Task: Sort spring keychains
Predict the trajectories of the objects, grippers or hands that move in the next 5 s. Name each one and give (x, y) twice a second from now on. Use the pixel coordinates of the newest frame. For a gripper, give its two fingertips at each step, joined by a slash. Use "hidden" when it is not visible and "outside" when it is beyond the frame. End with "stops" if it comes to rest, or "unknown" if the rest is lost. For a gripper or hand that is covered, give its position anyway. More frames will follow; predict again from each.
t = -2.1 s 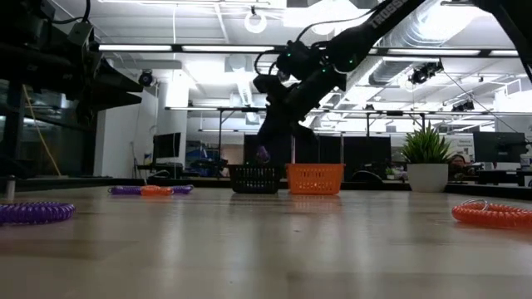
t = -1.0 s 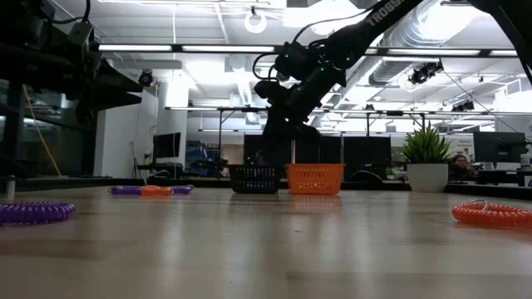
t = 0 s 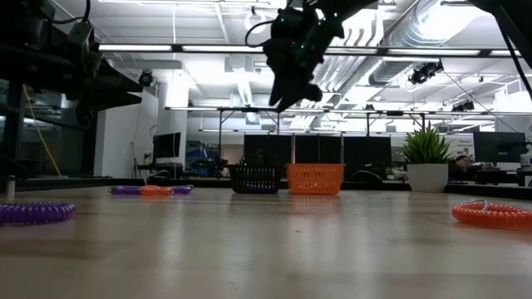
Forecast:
robot's right gripper: (272, 105)/(278, 111) (310, 106)/(314, 112) (361, 103)/(366, 110) (435, 119)/(438, 127) (513, 152)/(501, 162) outside/(526, 171) outside/(522, 199) (511, 182)/(504, 193) (507, 205)/(500, 212) (506, 230)/(501, 231) (504, 232)/(503, 232)

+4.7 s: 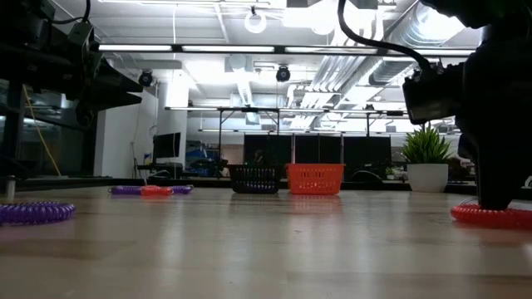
orange spring keychain: (495, 215) (495, 208) (450, 168) (353, 125) (323, 121) (317, 141) hidden hidden hidden hidden hidden
robot's right gripper: (507, 232)/(503, 232) (503, 231)/(502, 231) (449, 173)/(449, 174) (356, 132)/(357, 133) (325, 126)/(326, 127) (319, 143)/(320, 144) (318, 154)/(322, 157) (319, 142)/(325, 148) (361, 94)/(364, 104) (445, 87)/(443, 99) outside

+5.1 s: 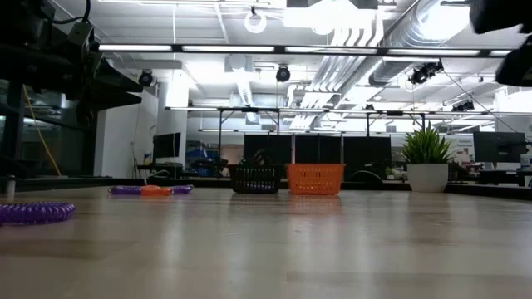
orange spring keychain: hidden hidden hidden hidden hidden hidden hidden hidden (485, 99) (364, 89) (322, 113)
robot's right gripper: outside outside outside outside outside outside outside outside outside (351, 87)/(351, 88) (323, 107)/(323, 107)

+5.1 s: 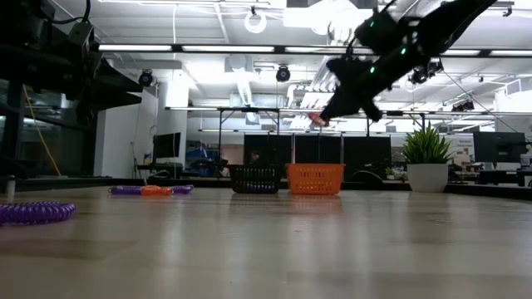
orange spring keychain: (318, 120) (312, 154) hidden hidden hidden hidden hidden hidden hidden hidden hidden
robot's right gripper: (320, 118)/(320, 118) (313, 152)/(315, 154) (310, 145)/(316, 149) (334, 93)/(336, 103) (438, 75)/(439, 93) outside outside outside outside outside (481, 166)/(482, 167)

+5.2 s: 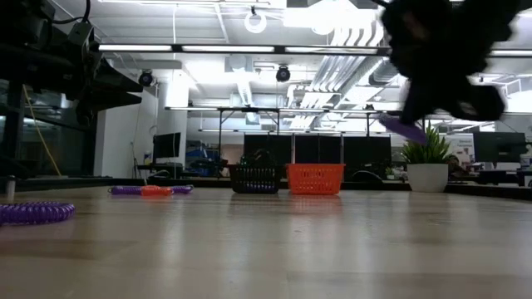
purple spring keychain: (403, 129) (347, 114) (291, 99) (265, 117) (258, 156) hidden hidden hidden hidden hidden hidden
robot's right gripper: (404, 128)/(405, 128) (305, 79)/(305, 79) (290, 78)/(290, 78) (262, 116)/(263, 117) (258, 151)/(259, 151) (260, 153)/(261, 154) (270, 150)/(274, 152) (309, 76)/(309, 83) outside outside outside

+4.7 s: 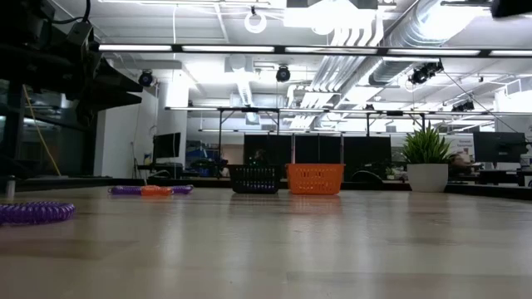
purple spring keychain: hidden hidden hidden hidden hidden hidden (386, 51) hidden hidden (264, 78) (254, 144)
robot's right gripper: outside outside outside outside outside outside (359, 27)/(359, 27) outside (256, 8)/(256, 8) (268, 76)/(268, 76) (260, 140)/(260, 140)

